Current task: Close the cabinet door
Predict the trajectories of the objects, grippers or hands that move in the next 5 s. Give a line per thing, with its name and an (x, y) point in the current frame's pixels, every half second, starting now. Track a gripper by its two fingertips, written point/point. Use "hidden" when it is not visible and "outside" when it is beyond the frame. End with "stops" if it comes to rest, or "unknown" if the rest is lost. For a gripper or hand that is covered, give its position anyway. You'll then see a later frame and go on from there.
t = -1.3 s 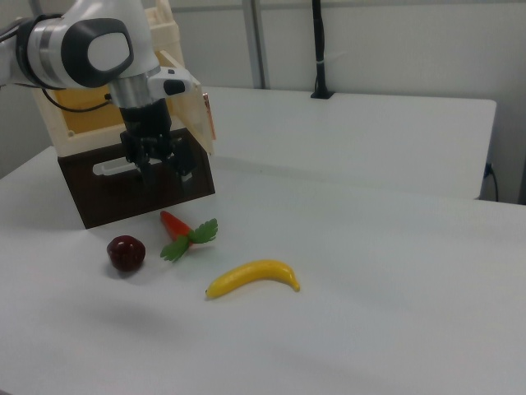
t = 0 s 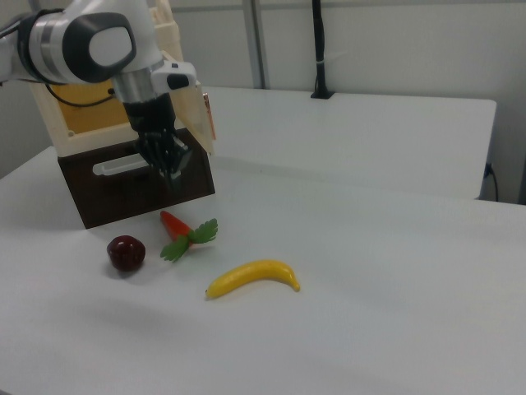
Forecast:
cream cabinet door with orange handle: (188, 101) (188, 101) (188, 101) (180, 103) (167, 106) (147, 105) (114, 96) stops
gripper: (177, 189)/(177, 189) (186, 113)/(185, 113) (209, 52)/(209, 52) (218, 68)/(218, 68) (192, 72)/(191, 72) (156, 76)/(156, 76) (120, 77)/(120, 77) (123, 82)/(122, 82) (164, 133)/(164, 132) (170, 172)/(169, 172) (181, 176)/(163, 173)

